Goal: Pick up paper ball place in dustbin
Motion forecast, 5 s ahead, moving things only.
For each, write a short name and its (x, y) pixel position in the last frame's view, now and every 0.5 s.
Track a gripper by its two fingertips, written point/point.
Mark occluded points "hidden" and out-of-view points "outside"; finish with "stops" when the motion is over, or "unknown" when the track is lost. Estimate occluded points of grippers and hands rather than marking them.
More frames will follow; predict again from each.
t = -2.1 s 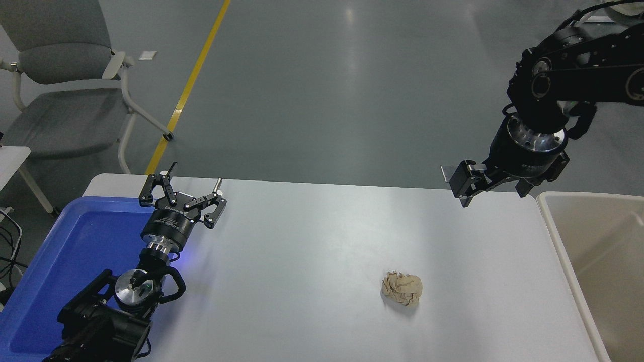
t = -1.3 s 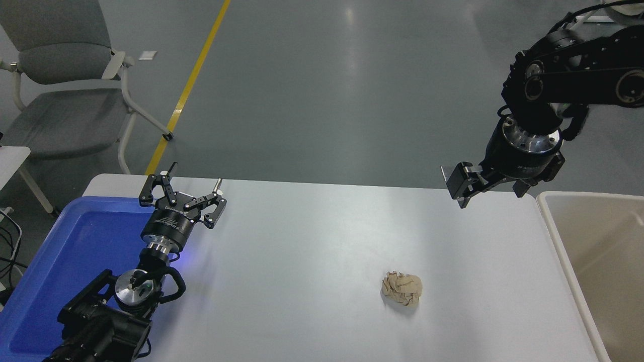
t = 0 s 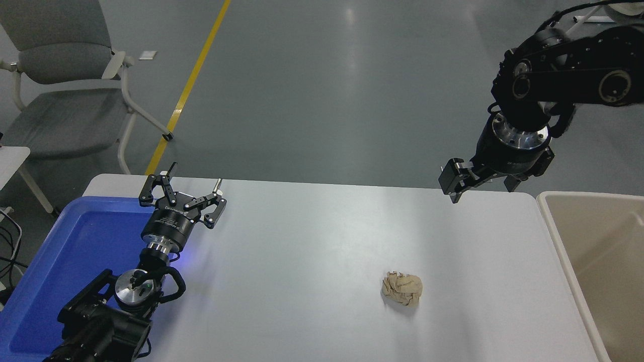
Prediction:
robot's right gripper: (457, 198)/(508, 189) (453, 169)/(505, 164) (452, 126)/(504, 126) (456, 122)/(504, 129) (469, 122)/(516, 132) (455, 173)/(501, 180) (416, 243)/(459, 244) (384, 263)/(425, 264) (378, 271)/(418, 271) (380, 276)/(420, 278) (385, 281)/(424, 282)

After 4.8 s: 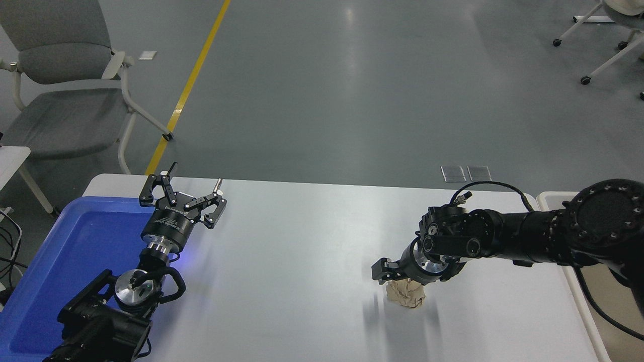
crumpled brown paper ball: (406, 292) (405, 295) (408, 296) (427, 307) (430, 299) (455, 254) (497, 187) (537, 162) (605, 167) hidden hidden
robot's right gripper: (383, 279)/(422, 281) (387, 283)/(425, 283) (391, 285)/(428, 285) (422, 295)/(422, 295) (424, 288)/(424, 288) (447, 244)/(447, 244) (486, 173)/(486, 173) (518, 146)/(518, 146) (616, 159)/(616, 159) outside outside

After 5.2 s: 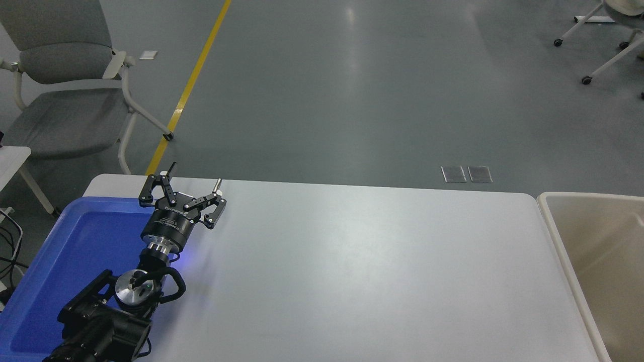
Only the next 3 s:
robot's right gripper: outside outside (635, 267)/outside (620, 238)/(622, 280) outside/(643, 221) outside/(640, 135) outside/(606, 110)

